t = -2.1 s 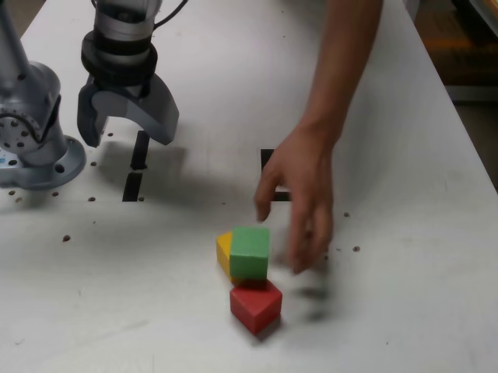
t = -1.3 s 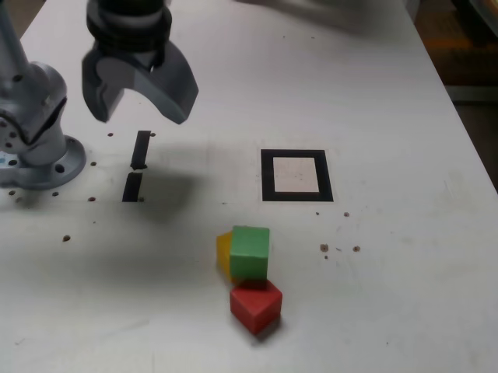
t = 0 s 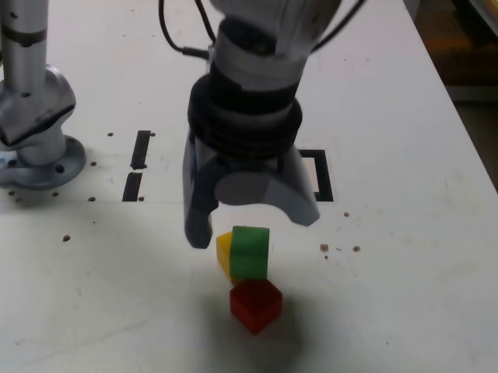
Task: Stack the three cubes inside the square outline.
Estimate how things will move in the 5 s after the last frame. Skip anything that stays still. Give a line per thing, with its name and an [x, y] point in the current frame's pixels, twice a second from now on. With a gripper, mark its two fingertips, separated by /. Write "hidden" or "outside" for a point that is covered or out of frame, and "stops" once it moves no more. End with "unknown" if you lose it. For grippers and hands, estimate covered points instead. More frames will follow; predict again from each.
green cube: [250, 253] [249, 254] [246, 253] [227, 238] [176, 206] [181, 220] stops
gripper: [295, 228]/[206, 224] [276, 245]/[203, 241] [266, 263]/[213, 261] [236, 231]/[209, 232] [185, 204]/[161, 206] [215, 215]/[163, 218] [220, 193]/[141, 196] [246, 232]/[157, 234] [306, 280]/[208, 277] [303, 312]/[217, 294] [299, 318]/[228, 296]

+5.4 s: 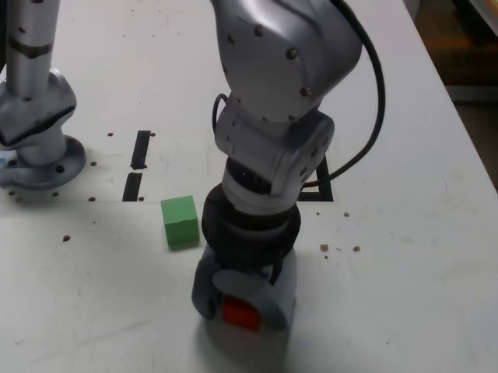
red cube: [244, 302] [238, 291] [244, 175] [262, 119] [278, 153] [291, 166] [294, 162] stops
gripper: [265, 314]/[226, 302] [247, 291]/[228, 287] [273, 186]/[256, 184] [262, 118]/[249, 116] [275, 153]/[263, 153] [289, 164]/[277, 164] [299, 161]/[280, 161] [333, 159]/[277, 161] [330, 134]/[260, 137] [266, 216]/[188, 226] [279, 231]/[209, 249]

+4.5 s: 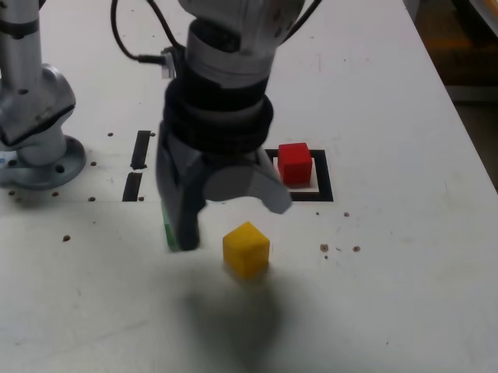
yellow cube: [246, 249] [246, 249] [246, 249] [243, 256] [272, 134] [289, 119] [295, 136] [297, 141] stops
gripper: [266, 216]/[188, 226] [279, 231]/[209, 249] [257, 245]/[214, 258] [249, 257]/[224, 265] [271, 150]/[257, 153] [284, 117]/[271, 115] [294, 143]/[281, 143] [297, 147]/[282, 147] [334, 147]/[280, 147] [329, 124]/[259, 123] [244, 171]/[163, 154]

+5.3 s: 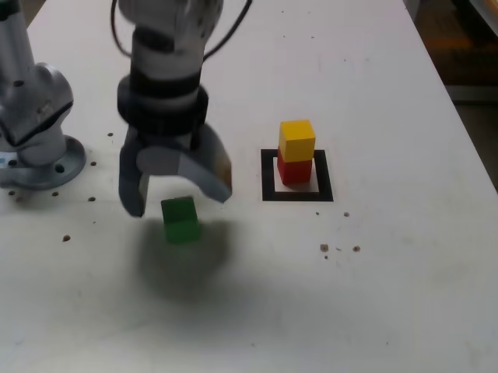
green cube: [181, 221] [181, 221] [171, 220] [221, 166] [271, 112] [295, 90] [296, 104] [296, 112] [297, 115] [299, 116] [301, 118]
gripper: [221, 208]/[147, 200] [209, 237]/[156, 235] [170, 227]/[154, 227] [203, 139]/[191, 138] [263, 90]/[251, 88] [288, 98]/[276, 97] [290, 113]/[278, 110] [289, 121]/[277, 118] [306, 128]/[278, 121] [344, 131]/[275, 116] [292, 98]/[218, 81]

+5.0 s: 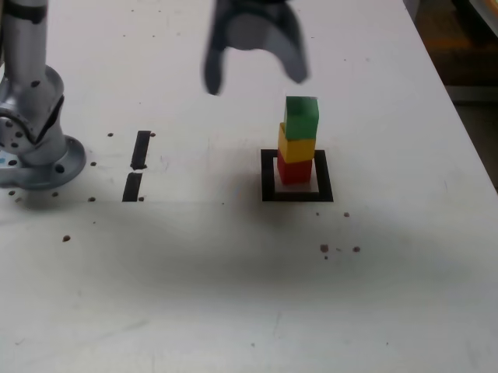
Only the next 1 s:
gripper: [292, 98]/[218, 81] [204, 111]/[130, 98] [166, 146]/[94, 130]

